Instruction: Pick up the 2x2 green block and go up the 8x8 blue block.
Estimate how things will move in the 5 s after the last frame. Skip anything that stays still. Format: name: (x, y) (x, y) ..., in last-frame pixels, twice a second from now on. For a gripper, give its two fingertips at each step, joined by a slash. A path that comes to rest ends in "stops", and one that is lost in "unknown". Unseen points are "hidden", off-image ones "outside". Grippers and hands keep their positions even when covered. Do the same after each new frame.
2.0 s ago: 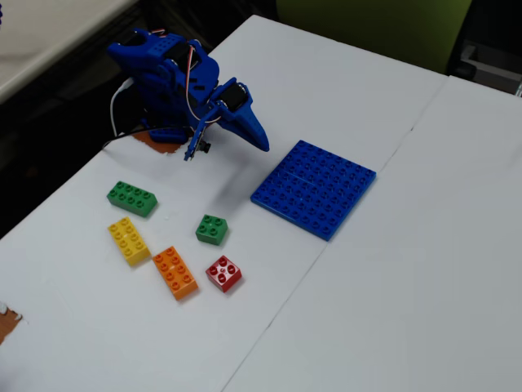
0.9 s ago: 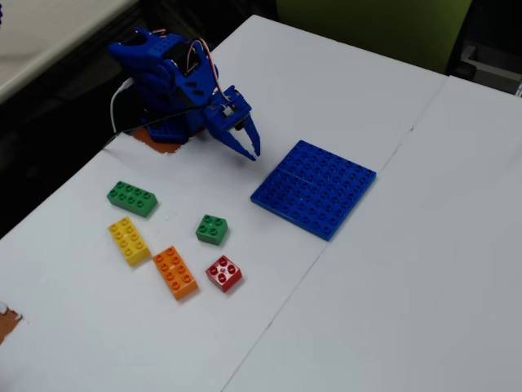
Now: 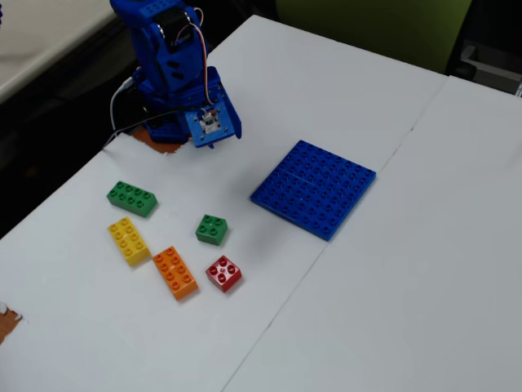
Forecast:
green 2x2 block: (212, 229) (212, 229) (212, 229) (212, 229) (212, 229) (210, 229) (228, 192) (254, 149) (281, 90) (329, 88) (315, 132)
blue robot gripper: (213, 148)/(240, 138) (197, 181)/(232, 179) (196, 197)/(230, 195) (195, 213)/(229, 212) (194, 229)/(228, 228) (195, 230)/(224, 229) (214, 195)/(238, 185) (240, 156)/(259, 137) (268, 101)/(284, 77) (319, 101)/(330, 77) (302, 140)/(319, 122)

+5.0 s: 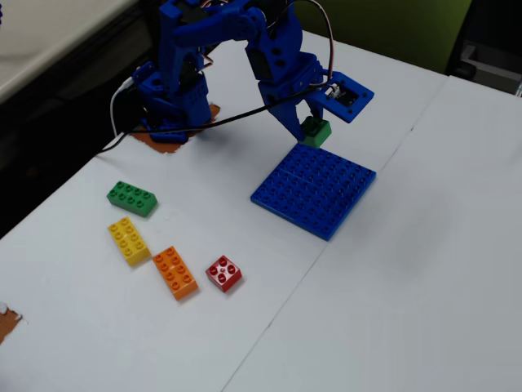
green 2x2 block: (315, 132) (318, 142) (317, 143) (317, 144) (316, 144) stops
blue robot gripper: (302, 140)/(319, 122) (304, 150)/(322, 131) (304, 151)/(321, 132) (304, 152)/(320, 133) (303, 151)/(319, 133) stops

